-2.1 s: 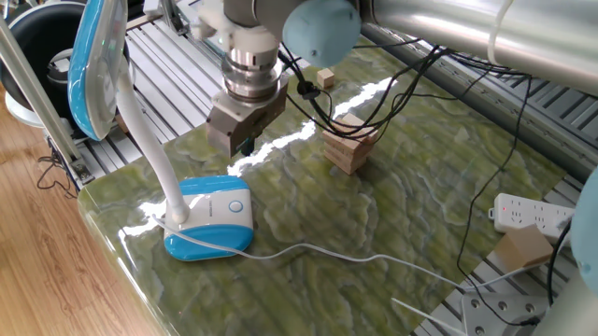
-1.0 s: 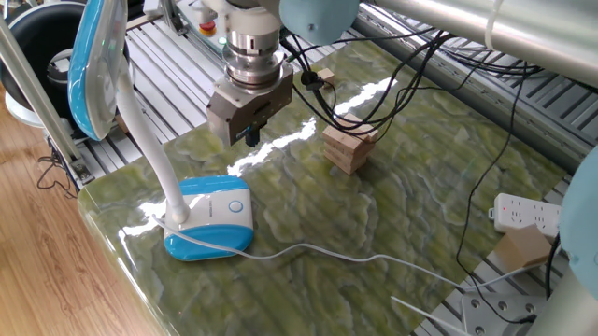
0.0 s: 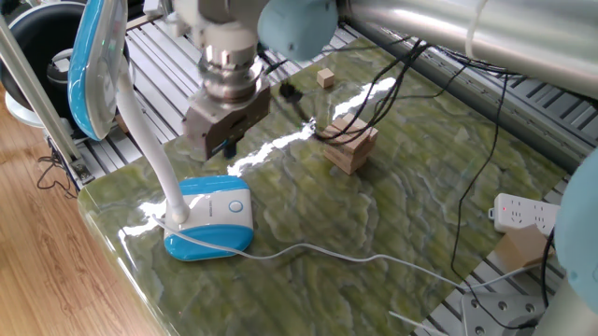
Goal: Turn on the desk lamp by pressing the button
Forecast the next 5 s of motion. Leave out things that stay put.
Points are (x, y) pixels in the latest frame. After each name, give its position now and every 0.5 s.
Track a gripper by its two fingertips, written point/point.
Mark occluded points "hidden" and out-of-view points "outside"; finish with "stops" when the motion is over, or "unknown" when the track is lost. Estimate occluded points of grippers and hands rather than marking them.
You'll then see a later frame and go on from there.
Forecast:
gripper: (230, 152)/(233, 150) (228, 167)/(231, 165) (234, 161)/(236, 159) (237, 158)/(239, 156) (232, 158)/(235, 156) (230, 162)/(233, 160) (232, 160)/(234, 158) (236, 156)/(239, 154) stops

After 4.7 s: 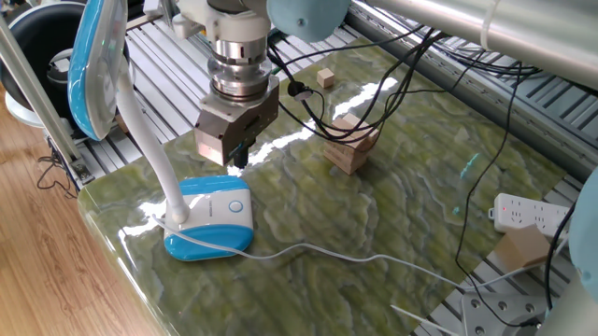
gripper: (239, 162)/(242, 160) (236, 156)/(239, 154) (216, 165)/(219, 163) (222, 187)/(224, 184) (228, 189)/(229, 186) (231, 192)/(232, 189) (234, 190)/(235, 187) (233, 189)/(234, 186) (228, 187)/(229, 184) (233, 195)/(233, 192) (235, 201)/(235, 198)

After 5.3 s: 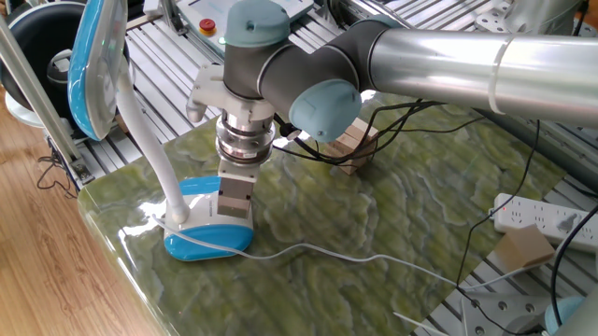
gripper: (235, 202)/(236, 199) (234, 204)/(235, 201) (235, 205)/(235, 202) (234, 204)/(235, 201) (234, 204)/(235, 201) (234, 204)/(235, 201) (234, 204)/(235, 201) (240, 200)/(241, 197) (237, 189)/(238, 186) (241, 175)/(242, 172) (274, 148)/(275, 145)

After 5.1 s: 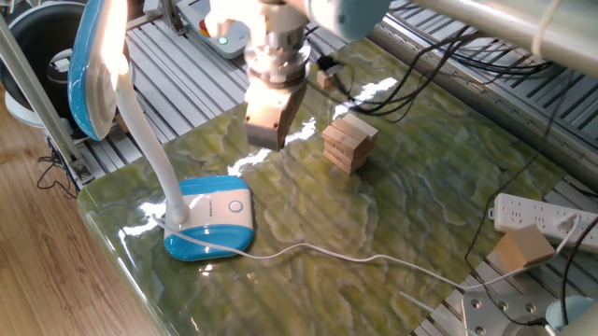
gripper: (278, 143)/(279, 140) (288, 124)/(290, 121) (289, 120)/(291, 117) stops

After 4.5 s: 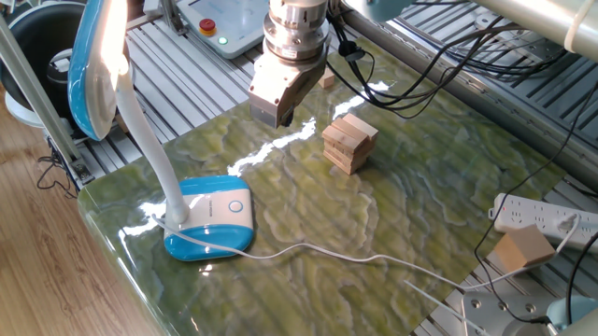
gripper: (284, 119)/(286, 117) (285, 119)/(287, 116) (286, 119)/(288, 116) (286, 119)/(288, 116) (289, 121)/(292, 119) (297, 124)/(299, 121) (296, 122)/(299, 120) (298, 122)/(300, 120) (299, 122)/(301, 119) (301, 122)/(304, 119) (305, 119)/(307, 117)

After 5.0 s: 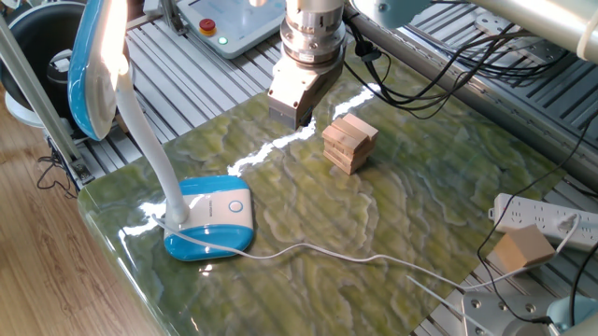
gripper: (305, 119)/(307, 117) (308, 118)/(310, 115) (311, 118)/(312, 115) (310, 118)/(312, 115) (311, 119)/(313, 117) (312, 120)/(314, 118) (312, 120)/(314, 117) (313, 118)/(315, 116) stops

